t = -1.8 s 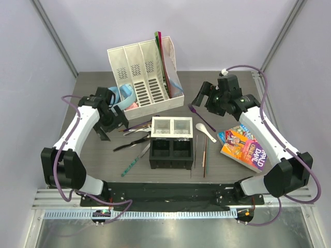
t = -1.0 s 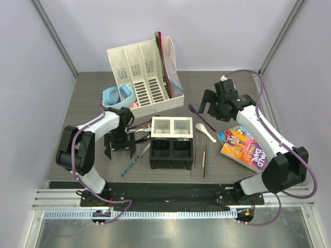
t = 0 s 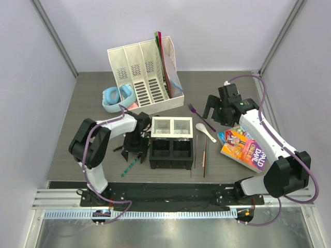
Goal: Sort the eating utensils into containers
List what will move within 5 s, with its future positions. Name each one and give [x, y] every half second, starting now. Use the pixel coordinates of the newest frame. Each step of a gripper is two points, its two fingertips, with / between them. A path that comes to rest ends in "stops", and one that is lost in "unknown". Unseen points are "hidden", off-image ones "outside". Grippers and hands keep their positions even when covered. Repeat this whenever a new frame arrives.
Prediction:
teal-handled knife: [136, 160] [134, 162] [133, 160] [133, 156] [137, 142] [148, 123] [157, 110] [161, 111] [162, 117] [166, 118] [168, 118]
robot's left gripper: [128, 161]/[141, 162] [133, 166]/[134, 166] [134, 163]/[135, 163] [134, 160]/[134, 160] [137, 139]/[137, 139] [148, 113]/[149, 113] [158, 108]/[158, 108] [162, 112]/[163, 112] [162, 119]/[163, 119] [155, 121]/[163, 122] [137, 125]/[146, 126]

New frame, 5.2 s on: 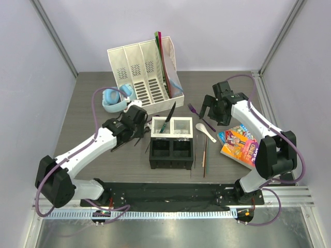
black knife: [128, 141] [128, 141] [128, 141] [128, 141] [128, 142] [129, 142] [130, 144] [131, 145] [133, 146] stops
robot's left gripper: [131, 130]/[140, 131] [125, 137]/[135, 137] [123, 140]/[131, 140] [121, 142]/[129, 142] [121, 143]/[129, 143] [123, 143]/[130, 144] [126, 149]/[133, 149] [126, 148]/[133, 149] [129, 148]/[135, 149] [133, 150]/[136, 150] [134, 151]/[135, 151]
robot's right gripper: [201, 118]/[218, 124] [208, 121]/[225, 128] [210, 122]/[226, 130] [210, 122]/[226, 130] [210, 122]/[226, 130] [210, 122]/[226, 130] [209, 122]/[226, 129] stops

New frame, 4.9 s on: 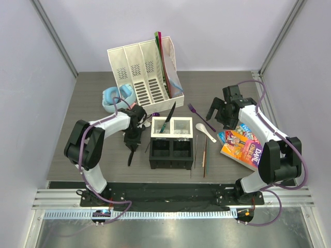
black knife: [134, 147] [135, 150] [136, 152] [136, 152] [135, 152] [135, 153] [135, 153] [135, 153] [135, 152] [135, 152] [135, 146]
robot's left gripper: [134, 150]/[135, 150] [135, 154]/[136, 154] [134, 154]/[136, 154] [134, 156]/[137, 156] [135, 156]/[136, 156] [136, 157]/[136, 157] [136, 157]/[137, 157] [136, 156]/[136, 156] [136, 155]/[136, 155] [136, 153]/[136, 153] [136, 148]/[136, 148]

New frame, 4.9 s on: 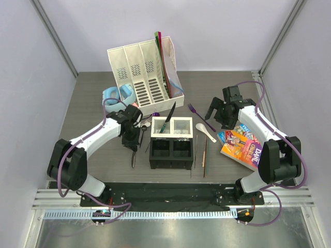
black knife: [135, 149] [137, 134] [141, 114] [153, 114] [164, 115] [164, 116] [166, 118] [168, 119] stops
robot's left gripper: [136, 149]/[136, 150] [138, 134]/[138, 134] [143, 114]/[143, 114] [158, 104]/[158, 104] [165, 117]/[165, 117] [164, 120]/[164, 120] [163, 121]/[166, 122] [152, 116]/[159, 118] [135, 127]/[140, 127] [140, 131]/[144, 132] [142, 132]/[145, 132]

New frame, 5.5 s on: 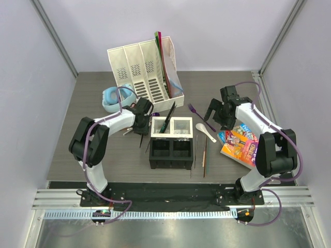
small black spoon: [143, 136] [142, 142] [141, 149] [142, 133] [151, 115] [162, 118] [164, 123] stops
robot's left gripper: [141, 134]/[145, 134] [144, 134]/[144, 134] [144, 145]/[144, 145] [140, 132]/[140, 132] [152, 110]/[152, 110] [164, 114]/[164, 114] [160, 120]/[164, 121] [145, 117]/[152, 118] [133, 127]/[141, 129] stops

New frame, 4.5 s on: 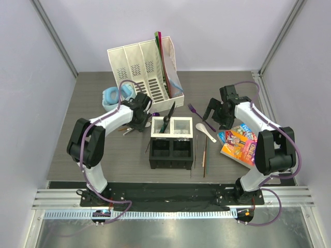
silver fork: [138, 127] [138, 127] [138, 127] [138, 128] [137, 136] [136, 144] [138, 144] [138, 145] stops
small silver spoon: [139, 127] [139, 127] [139, 127] [140, 127] [140, 135] [139, 142] stops
robot's left gripper: [134, 128]/[140, 130] [133, 128]/[139, 131] [133, 127]/[137, 129] [138, 129]/[139, 129] [136, 142]/[136, 142] [137, 145]/[137, 145] [138, 145]/[140, 145] [139, 141]/[142, 141] [139, 134]/[142, 135] [140, 135]/[143, 136] [141, 136]/[144, 137]

